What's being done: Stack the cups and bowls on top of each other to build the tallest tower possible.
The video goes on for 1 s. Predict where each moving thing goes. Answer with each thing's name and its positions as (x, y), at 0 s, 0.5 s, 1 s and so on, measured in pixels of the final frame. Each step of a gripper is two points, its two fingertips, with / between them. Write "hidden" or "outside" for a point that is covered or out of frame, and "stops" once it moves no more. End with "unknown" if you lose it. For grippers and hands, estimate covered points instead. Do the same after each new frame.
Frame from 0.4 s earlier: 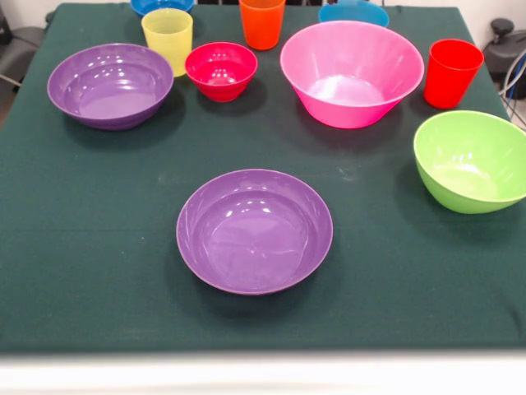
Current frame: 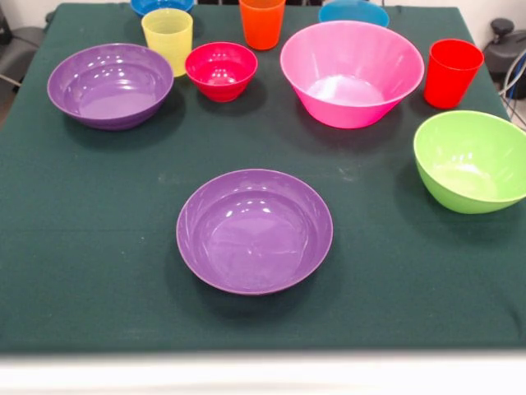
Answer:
black robot gripper: outside (312, 0)/(346, 5) (330, 2)/(367, 10)

